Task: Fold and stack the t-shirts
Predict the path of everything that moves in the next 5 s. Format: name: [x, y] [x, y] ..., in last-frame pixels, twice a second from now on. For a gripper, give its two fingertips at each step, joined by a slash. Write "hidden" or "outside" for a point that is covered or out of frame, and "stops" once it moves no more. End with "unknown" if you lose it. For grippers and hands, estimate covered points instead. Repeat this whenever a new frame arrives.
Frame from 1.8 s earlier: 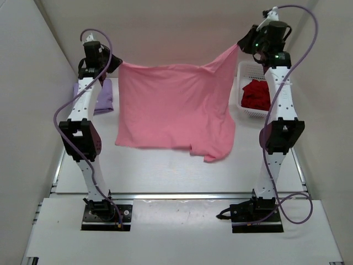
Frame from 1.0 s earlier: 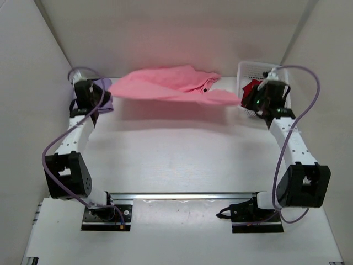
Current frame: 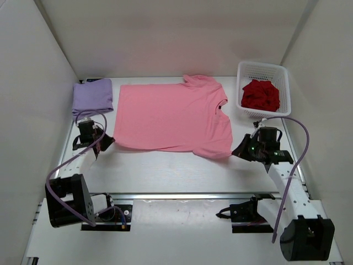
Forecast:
pink t-shirt: [175, 117] [175, 113] [174, 108] [174, 107] [174, 107] [174, 107] [174, 107] [175, 111] [176, 116] [176, 128] [176, 128]
robot's left gripper: [113, 140]/[113, 140] [117, 125]/[117, 125] [117, 122]/[117, 122] [116, 120]/[116, 120] [111, 123]/[115, 116] [117, 135]/[119, 129] [119, 131]/[119, 130] [117, 130]/[118, 130] [116, 141]/[116, 141] [104, 162]/[116, 148] [145, 133]/[146, 133]
robot's right gripper: [232, 153]/[232, 153] [231, 119]/[231, 119] [226, 104]/[226, 104] [222, 98]/[222, 98] [220, 98]/[224, 99] [227, 133]/[229, 134] [227, 128]/[230, 130] [230, 131]/[230, 131] [234, 144]/[234, 144] [232, 160]/[237, 164] [217, 142]/[217, 142]

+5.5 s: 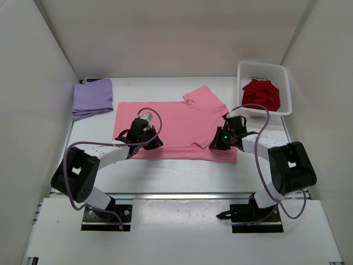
robot's left gripper: [162, 144]/[163, 143] [161, 146]/[162, 146] [159, 146]/[160, 146] [147, 153]/[149, 152] [142, 160]/[142, 160] [142, 103]/[142, 103] [119, 105]/[123, 102] [113, 109]/[119, 107] [118, 108]/[124, 106] [115, 108]/[122, 105] [114, 107]/[118, 106]
robot's right gripper: [209, 147]/[209, 147] [205, 142]/[205, 142] [196, 119]/[196, 119] [197, 154]/[197, 154] [201, 160]/[201, 160] [195, 114]/[195, 114] [195, 94]/[195, 94] [197, 94]/[198, 94] [199, 86]/[201, 86] [209, 92]/[212, 92] [205, 91]/[209, 92]

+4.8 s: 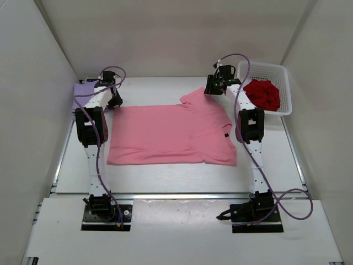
robot's left gripper: [113, 107]/[119, 105] [116, 107]/[116, 107] [117, 107]/[117, 107] [119, 109]/[119, 109] [120, 108]/[121, 108] [121, 107]/[123, 106] [120, 109]/[123, 107] [117, 110]/[120, 109] [113, 115]/[118, 112] [116, 111]/[118, 110] [116, 108]/[120, 106]
robot's right gripper: [205, 92]/[209, 92] [206, 90]/[209, 91] [206, 91]/[208, 92] [211, 91]/[214, 92] [222, 91]/[222, 91] [226, 163]/[231, 165] [232, 160]/[234, 160] [235, 165]/[235, 165] [237, 156]/[242, 159] [212, 106]/[215, 107] [208, 92]/[213, 92]

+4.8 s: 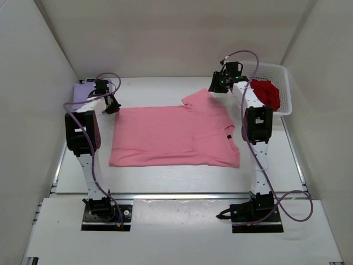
pink t-shirt: [176, 134] [176, 134] [176, 134] [176, 134] [176, 134] [176, 134] [176, 134] [176, 134] [175, 136] [174, 141] [175, 146]
robot's left gripper: [118, 110]/[118, 110] [114, 105]/[120, 103] [117, 107]/[121, 105] [119, 109]/[119, 109] [118, 108]/[118, 108] [114, 104]/[121, 101] [114, 110]/[121, 107] [118, 110]/[118, 109] [120, 107]/[120, 107] [119, 118]/[119, 118] [113, 123]/[113, 123]
robot's right gripper: [209, 90]/[213, 91] [206, 92]/[211, 93] [206, 93]/[209, 93] [207, 91]/[207, 91] [207, 84]/[207, 84] [207, 84]/[207, 84] [208, 87]/[208, 87] [208, 87]/[208, 87] [212, 103]/[212, 103] [218, 124]/[218, 124] [231, 148]/[231, 148]

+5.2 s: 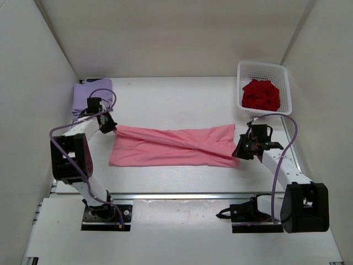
robot's left gripper: [115, 128]/[115, 128] [111, 130]/[115, 127] [139, 138]/[142, 137] [151, 139]/[153, 138] [150, 138]/[152, 136] [150, 136]/[152, 134] [159, 135]/[162, 134] [179, 138]/[183, 138] [173, 148]/[177, 148] [175, 157]/[178, 157] [171, 156]/[175, 156]
robot's right gripper: [233, 154]/[233, 154] [223, 139]/[223, 139] [207, 137]/[210, 138] [204, 137]/[208, 137] [205, 142]/[205, 142] [196, 163]/[198, 162] [214, 143]/[217, 143] [215, 149]/[215, 149] [218, 161]/[222, 162] [232, 132]/[235, 134] [230, 132]/[232, 133]

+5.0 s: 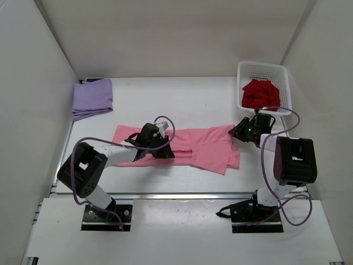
robot's left gripper: [172, 156]/[175, 156] [168, 160]/[170, 159] [167, 160]/[169, 159] [145, 137]/[149, 135] [122, 145]/[126, 141] [124, 145]/[127, 141] [126, 140]/[130, 137] [132, 130]/[135, 128] [126, 136]/[128, 133] [120, 131]/[124, 125] [150, 124]/[156, 121]
robot's right gripper: [230, 132]/[231, 133] [233, 120]/[233, 120] [231, 128]/[233, 130] [209, 143]/[210, 143] [193, 147]/[197, 146] [193, 152]/[195, 151] [195, 153]/[196, 153] [201, 140]/[202, 140] [220, 135]/[220, 135] [216, 134]/[216, 134] [207, 136]/[207, 136]

